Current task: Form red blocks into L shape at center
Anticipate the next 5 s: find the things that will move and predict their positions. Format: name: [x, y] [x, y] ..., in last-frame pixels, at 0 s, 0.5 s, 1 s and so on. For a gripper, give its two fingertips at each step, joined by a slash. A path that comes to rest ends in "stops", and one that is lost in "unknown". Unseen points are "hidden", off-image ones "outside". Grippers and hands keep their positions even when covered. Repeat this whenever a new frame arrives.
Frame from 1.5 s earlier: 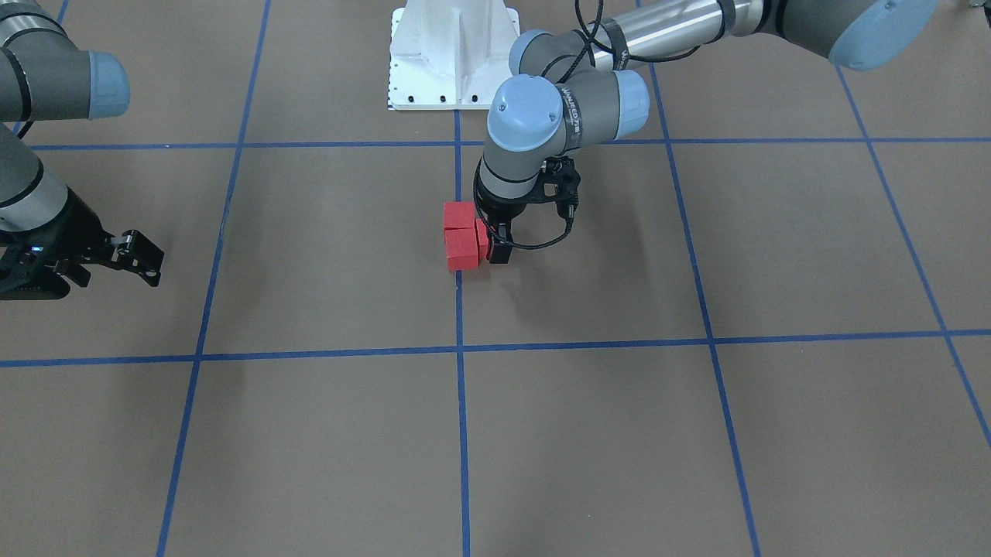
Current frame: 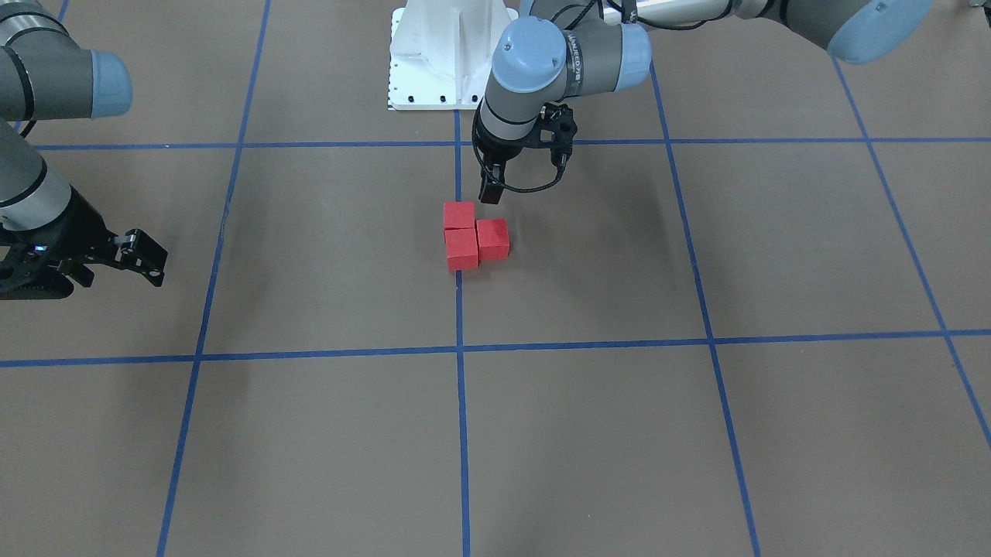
robot's left gripper: [487, 153]/[484, 199] [488, 154]/[485, 200] [494, 165]/[492, 210] [495, 169]/[493, 215] [495, 171]/[493, 217] [493, 171]/[491, 217] [492, 173]/[490, 219] [488, 177]/[486, 223] [490, 179]/[488, 225] [491, 156]/[489, 203] [523, 145]/[515, 192]

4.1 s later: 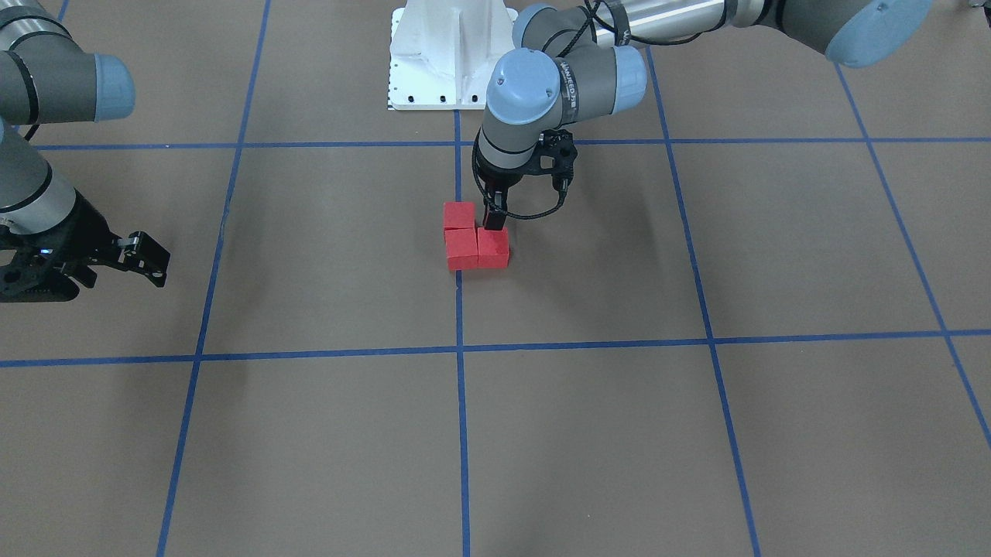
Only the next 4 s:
robot's left gripper: [490, 178]/[488, 225] [495, 149]/[493, 196] [535, 147]/[524, 192] [659, 153]/[631, 188] [844, 166]/[797, 186] [987, 177]/[927, 177] outside/[938, 173] outside/[952, 163] outside/[951, 161]
robot's right gripper: [161, 282]/[96, 283] [163, 282]/[99, 283] [160, 283]/[96, 283] [109, 284]/[42, 285] outside outside stops

